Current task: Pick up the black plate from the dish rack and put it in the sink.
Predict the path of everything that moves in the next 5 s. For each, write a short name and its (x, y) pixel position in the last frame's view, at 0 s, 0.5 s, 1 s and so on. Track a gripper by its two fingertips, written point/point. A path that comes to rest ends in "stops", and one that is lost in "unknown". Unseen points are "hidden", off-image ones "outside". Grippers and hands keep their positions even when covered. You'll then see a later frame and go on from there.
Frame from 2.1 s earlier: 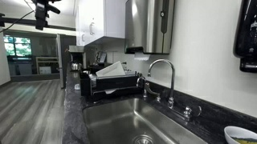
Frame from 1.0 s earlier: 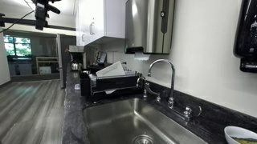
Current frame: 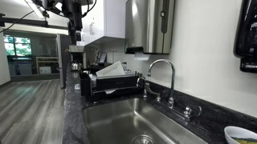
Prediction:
black rectangular plate: (101, 68) (101, 68) (101, 68) (101, 68) (101, 68) (101, 68) (101, 68) (101, 68) (101, 67) (101, 66) (98, 59)
gripper: (78, 41)/(74, 44) (92, 51)/(88, 51) (91, 52)/(90, 51) (91, 55)/(92, 53) (92, 57)/(93, 55) (93, 66)/(93, 64) (94, 69)/(95, 67) (97, 72)/(98, 69) (97, 73)/(98, 72) (96, 67)/(96, 67) (92, 58)/(92, 58)

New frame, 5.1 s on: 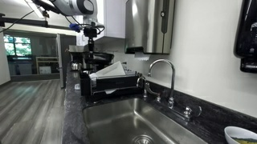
black rectangular plate: (98, 58) (94, 53) (97, 54) (102, 61) (103, 68) (105, 75) (106, 81) (109, 85) (119, 94) (127, 109) (127, 118)
gripper: (91, 57)/(91, 57) (86, 50)/(87, 50) (88, 50)/(89, 50) (93, 58)/(93, 58) (100, 70)/(100, 70) (103, 79)/(103, 79) (103, 80)/(103, 80) (104, 83)/(104, 83) (118, 93)/(117, 93) (129, 110)/(128, 109) (133, 123)/(132, 122)

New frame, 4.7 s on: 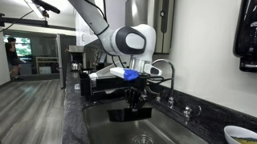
black rectangular plate: (130, 114) (126, 120) (122, 125) (120, 127) (120, 128) (124, 128) (130, 130) (131, 131) (128, 134) (126, 135) (126, 135)
gripper: (131, 115)/(130, 115) (133, 125)/(132, 124) (131, 127)/(130, 126) (133, 130)/(131, 129) (133, 130)/(131, 129) (136, 131)/(135, 130) (143, 137)/(141, 136) (142, 139)/(141, 138) (140, 140)/(138, 139) (143, 141)/(135, 136) (151, 141)/(134, 133)

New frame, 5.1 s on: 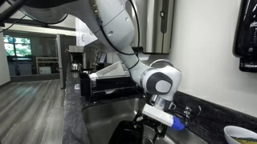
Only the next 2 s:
gripper: (152, 141)/(135, 132) (164, 140)/(144, 132) (162, 135)/(141, 127) (150, 121)/(133, 112) (140, 102)/(128, 95)

